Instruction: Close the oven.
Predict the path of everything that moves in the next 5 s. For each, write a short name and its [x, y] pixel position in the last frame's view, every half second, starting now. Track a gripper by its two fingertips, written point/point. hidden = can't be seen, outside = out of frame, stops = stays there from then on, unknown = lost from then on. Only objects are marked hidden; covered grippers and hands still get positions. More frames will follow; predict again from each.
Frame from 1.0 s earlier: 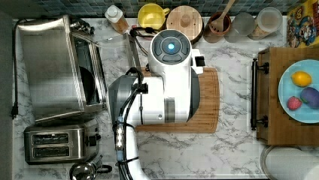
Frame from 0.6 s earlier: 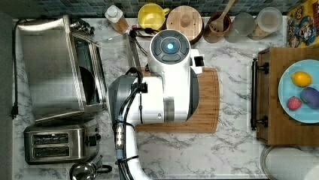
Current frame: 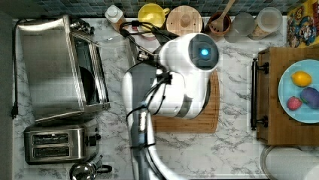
glass toaster oven door: [120, 70] [120, 70] [120, 70] [120, 70] [120, 70] [120, 70] [120, 70] [120, 70] [120, 70] [115, 69] [109, 69]
gripper: [153, 64]/[148, 63] [162, 67]/[158, 67] [156, 76]/[153, 76] [150, 73]/[147, 73] [144, 66]/[141, 65] [144, 65]/[141, 65] [142, 62]/[139, 62] [143, 68]/[140, 68] [141, 69]/[138, 70] [134, 68]/[131, 69] [121, 64]/[117, 65]

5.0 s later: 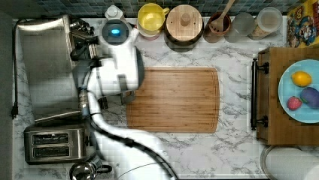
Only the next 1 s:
glass toaster oven door: [109, 69] [91, 70] [85, 71]
gripper: [121, 64]/[117, 65] [86, 65]/[82, 67] [81, 65]/[76, 67]

